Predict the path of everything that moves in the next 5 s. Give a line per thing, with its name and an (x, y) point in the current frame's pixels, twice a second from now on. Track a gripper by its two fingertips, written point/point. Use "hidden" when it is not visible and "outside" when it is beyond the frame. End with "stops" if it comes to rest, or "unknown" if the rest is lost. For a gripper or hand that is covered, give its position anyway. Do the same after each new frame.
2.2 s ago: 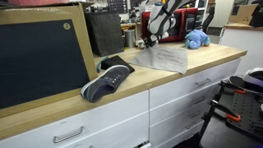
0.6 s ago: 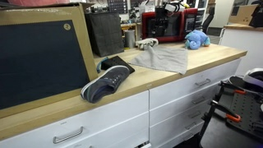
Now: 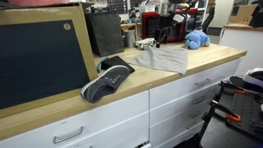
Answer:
gripper: (164, 44)/(158, 47) (168, 50)/(164, 55) (181, 54)/(183, 61) (182, 53)/(185, 59) (180, 53)/(182, 59) (175, 58)/(177, 66) (175, 60)/(177, 70) (176, 64)/(177, 73) (178, 66)/(178, 68) (174, 66)/(174, 67) (177, 66)/(177, 66)

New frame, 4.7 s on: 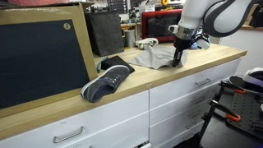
grey towel: (162, 57) (162, 55) (168, 51) (167, 52) stops
gripper: (173, 66)/(173, 67) (180, 60)/(180, 60) (181, 39)/(180, 39) (180, 44)/(180, 44) (178, 46)/(178, 46) (176, 44)/(176, 44) (179, 43)/(178, 43) (182, 43)/(182, 44) (183, 41)/(179, 43) (176, 28)/(170, 32) (168, 31)/(166, 34)

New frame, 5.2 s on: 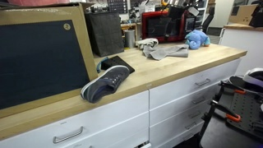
grey towel: (165, 52) (165, 52) (165, 52) (165, 52) (165, 52) (165, 52) (166, 51) (162, 48) stops
gripper: (167, 36)/(166, 40) (162, 44)/(163, 51) (159, 52)/(161, 60) (158, 51)/(159, 59) (158, 57)/(159, 61) (158, 57)/(158, 58) (154, 48)/(154, 49) (152, 38)/(152, 38) (152, 33)/(152, 34) (155, 32)/(154, 32) (157, 30)/(156, 31)

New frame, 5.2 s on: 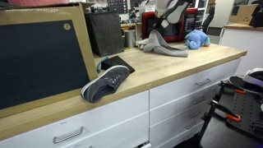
grey towel: (162, 46) (162, 47) (162, 47) (162, 48) (162, 48) (162, 48) (162, 48) (163, 48) (166, 50) (172, 58) (176, 64)
gripper: (158, 28)/(157, 29) (159, 22)/(153, 27) (167, 31)/(162, 36) (187, 46)/(187, 51) (191, 51)/(192, 54) (189, 46)/(190, 50) (186, 49)/(189, 54) (183, 55)/(184, 58) (184, 59)/(185, 59) (186, 61)/(186, 61) (184, 45)/(188, 46)

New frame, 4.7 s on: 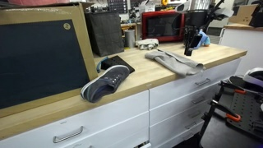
grey towel: (175, 63) (176, 64) (176, 65) (176, 65) (176, 65) (176, 65) (176, 65) (175, 64) (170, 62) (160, 59) (158, 58)
gripper: (186, 55)/(188, 56) (184, 39)/(187, 41) (176, 40)/(174, 43) (172, 44)/(170, 47) (163, 46)/(157, 50) (159, 49)/(150, 53) (155, 55)/(150, 57) (152, 56)/(151, 56) (147, 54)/(146, 55) (140, 51)/(139, 52) (145, 45)/(139, 46)

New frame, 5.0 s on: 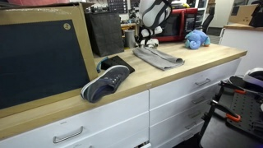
grey towel: (158, 58) (158, 58) (158, 58) (158, 58) (158, 58) (158, 58) (158, 58) (160, 59) (163, 60) (168, 62) (166, 62)
gripper: (145, 45)/(139, 46) (155, 37)/(146, 39) (169, 43)/(161, 45) (178, 50)/(169, 50) (183, 58)/(174, 60) (184, 61)/(175, 63) (181, 62)/(174, 63) (177, 62)/(176, 63) (183, 65)/(182, 65) (190, 64)/(189, 64) (182, 57)/(180, 57)

